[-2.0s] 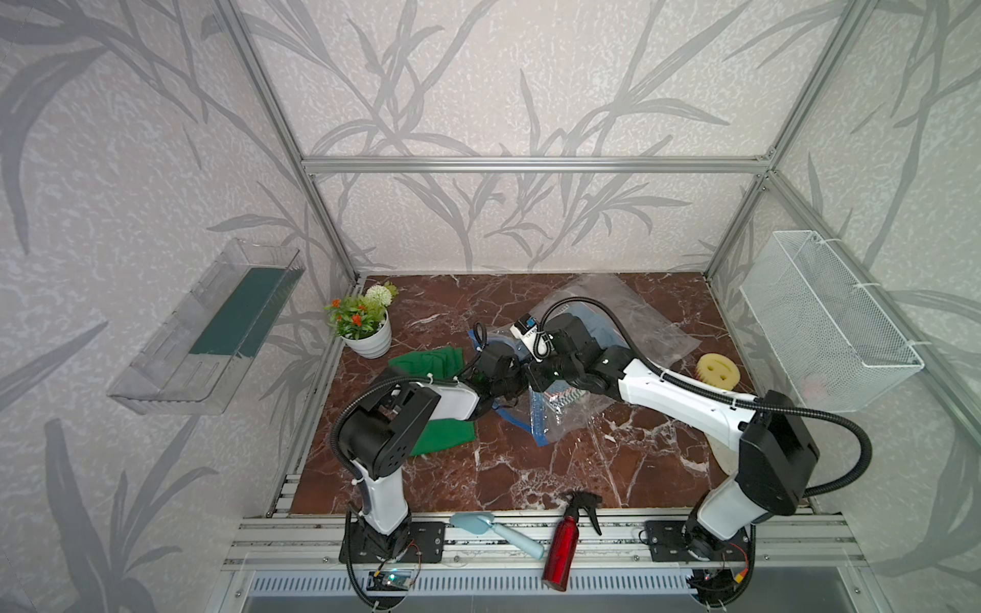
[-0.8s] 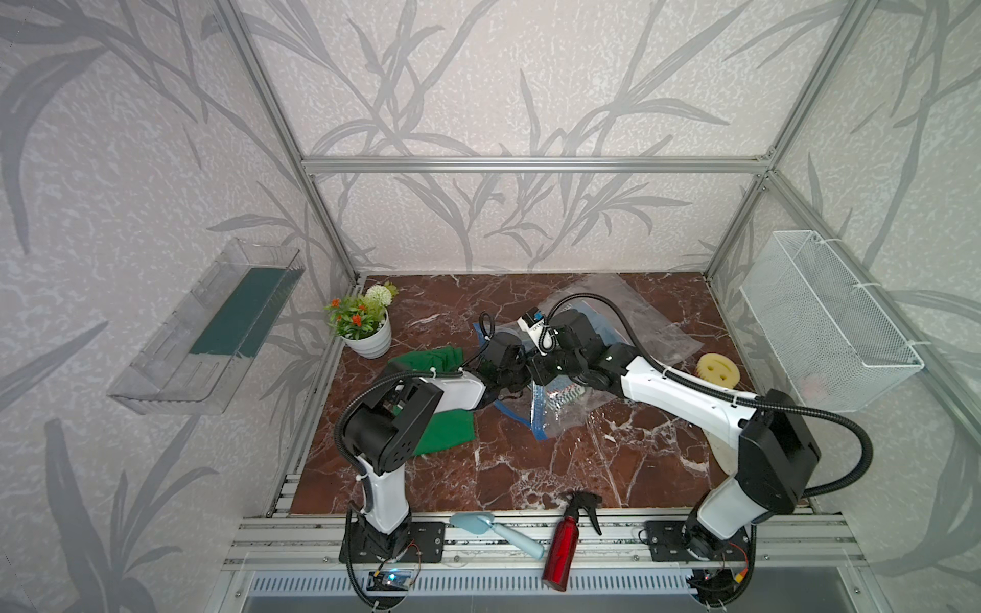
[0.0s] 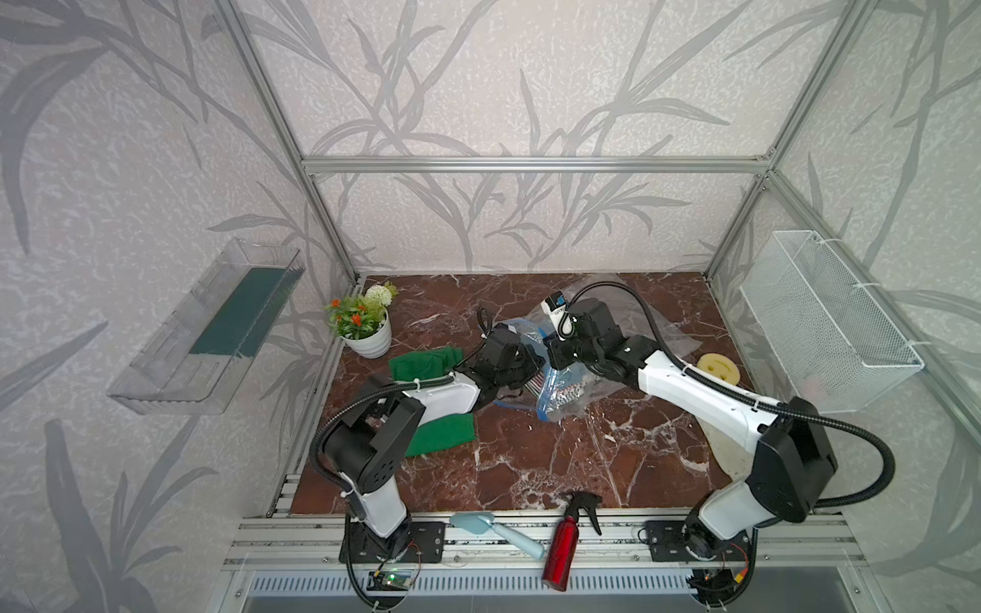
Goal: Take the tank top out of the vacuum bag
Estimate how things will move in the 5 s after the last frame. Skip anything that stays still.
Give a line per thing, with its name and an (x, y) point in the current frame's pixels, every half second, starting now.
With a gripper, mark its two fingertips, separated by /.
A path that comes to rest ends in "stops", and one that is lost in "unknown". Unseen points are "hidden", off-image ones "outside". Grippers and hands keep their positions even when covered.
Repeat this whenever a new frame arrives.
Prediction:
blue tank top: (552, 356) (544, 361) (535, 368) (531, 373) (526, 379) (526, 379) (526, 379) (526, 376) (520, 374) (504, 377) (475, 361)
robot's left gripper: (543, 360)/(543, 360) (533, 355)/(533, 355) (509, 389)/(509, 389) (503, 400)/(510, 393) (495, 403)/(505, 390) (506, 406)/(516, 392) (523, 401)/(527, 394) (522, 381)/(523, 381) (505, 362)/(505, 362) (482, 349)/(482, 349) (455, 326)/(455, 326)

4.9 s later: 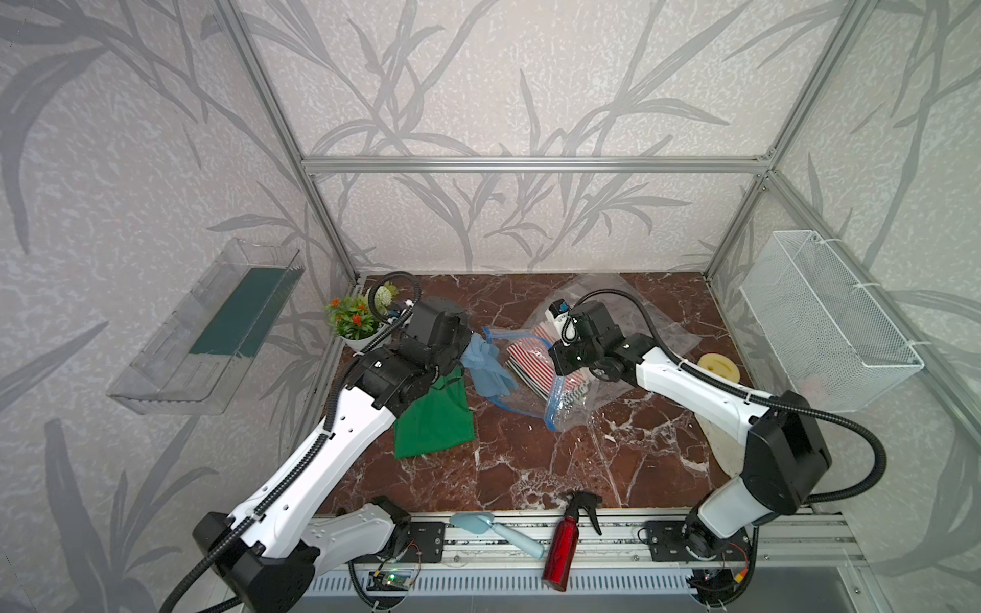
blue tank top: (483, 365) (446, 346) (444, 333) (434, 331) (432, 329) (433, 321) (436, 332) (436, 348) (432, 359) (426, 375) (428, 382)
robot's left gripper: (461, 329)/(461, 329) (432, 313)/(432, 312) (424, 298)/(424, 298) (411, 298)/(411, 297) (409, 292)/(409, 292) (411, 282)/(411, 282) (417, 323)/(417, 323) (426, 353)/(426, 353) (420, 365)/(421, 364) (429, 415)/(434, 407) (436, 427)/(447, 420)
robot's right gripper: (549, 351)/(549, 351) (546, 353)/(546, 353) (542, 356)/(542, 356) (539, 356)/(539, 356) (538, 355)/(538, 355) (538, 355)/(538, 355) (538, 357)/(538, 357) (537, 362)/(537, 362) (537, 363)/(537, 363) (534, 365)/(534, 365) (529, 370)/(529, 370)

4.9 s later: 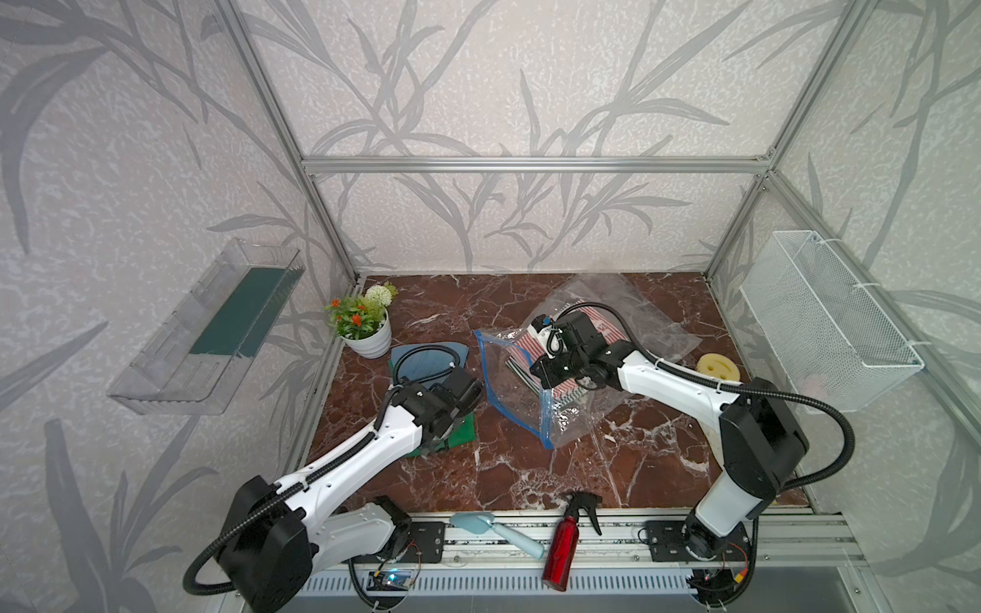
robot's left gripper: (431, 432)/(440, 424) (452, 426)/(466, 425) (441, 424)/(456, 423) (433, 425)/(445, 423) (439, 419)/(439, 419) (454, 405)/(454, 405) (445, 415)/(461, 408) (393, 457)/(405, 444) (403, 450)/(413, 440) (409, 443)/(409, 443) (394, 426)/(394, 426)
robot's right gripper: (530, 370)/(530, 370) (528, 370)/(529, 370) (529, 370)/(529, 370) (528, 374)/(528, 374) (528, 375)/(528, 375) (523, 377)/(523, 377) (516, 378)/(517, 378) stops

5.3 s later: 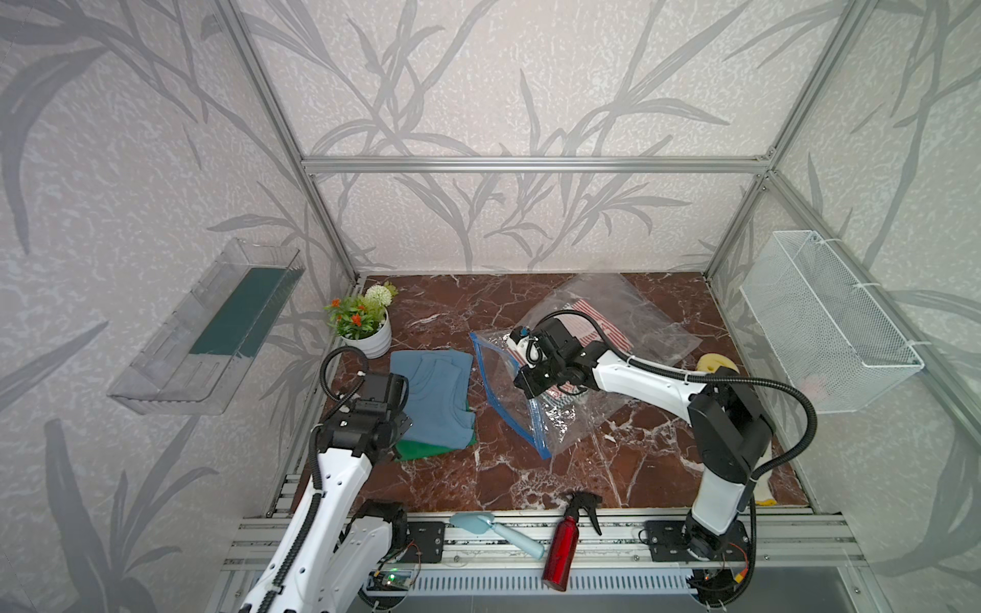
robot's left gripper: (388, 432)/(388, 432) (397, 432)/(403, 426) (444, 423)/(450, 420) (433, 413)/(442, 409) (485, 401)/(489, 400) (513, 384)/(516, 383) (526, 374)/(532, 372) stops
robot's right gripper: (513, 384)/(513, 384) (508, 381)/(508, 381) (509, 382)/(509, 382) (511, 369)/(511, 369) (505, 357)/(505, 357) (502, 351)/(502, 351) (498, 344)/(498, 344) (501, 347)/(501, 347) (507, 345)/(507, 345) stops

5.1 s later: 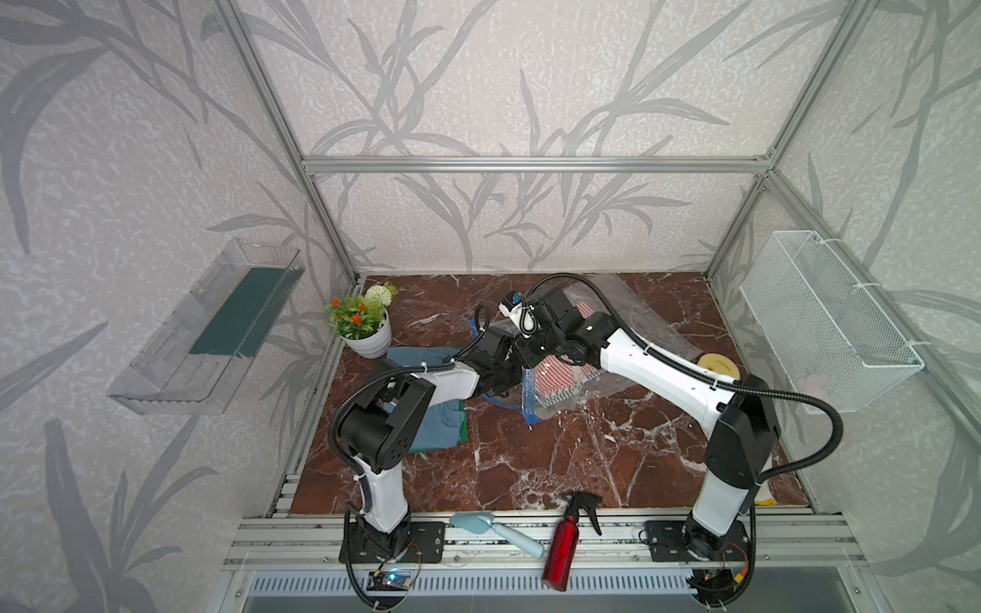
red and white striped tank top: (564, 349) (562, 352) (559, 356) (552, 361) (546, 364) (538, 370) (531, 374) stops
robot's left gripper: (528, 373)/(528, 373) (531, 370)/(531, 370) (525, 369)/(525, 369) (524, 364)/(524, 364) (519, 363)/(519, 363) (493, 391)/(493, 391) (485, 398)/(485, 398) (476, 404)/(488, 394) (464, 405)/(479, 388) (475, 402)/(489, 386) (486, 394)/(495, 382)
robot's right gripper: (510, 345)/(510, 345) (517, 340)/(517, 340) (527, 337)/(527, 337) stops

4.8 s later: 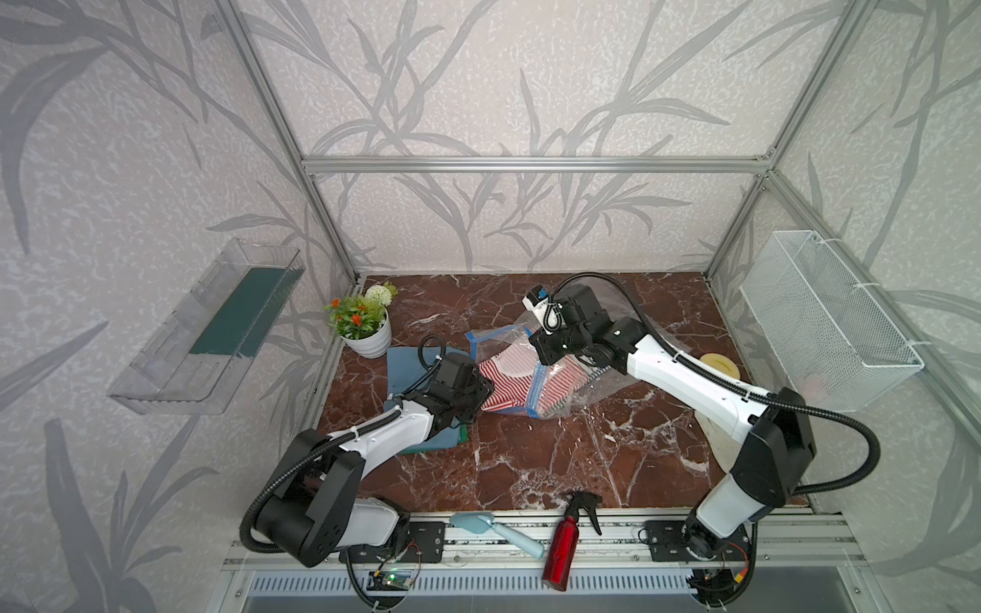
red and white striped tank top: (526, 377) (525, 376) (522, 375) (504, 376) (485, 373) (471, 366) (460, 359) (449, 351) (435, 339) (441, 319) (443, 316)
robot's left gripper: (482, 399)/(493, 384) (491, 384)/(491, 384) (488, 373)/(488, 373) (479, 360)/(479, 360) (466, 340)/(466, 340) (446, 322)/(446, 322) (426, 308)/(426, 308) (421, 299)/(421, 299) (420, 291)/(420, 291) (424, 274)/(424, 274) (420, 281)/(420, 281)
robot's right gripper: (530, 339)/(530, 339) (530, 339)/(530, 339) (531, 338)/(531, 337) (532, 339)/(532, 339) (534, 339)/(534, 339) (540, 340)/(540, 340) (560, 347)/(560, 347) (570, 344)/(570, 344) stops

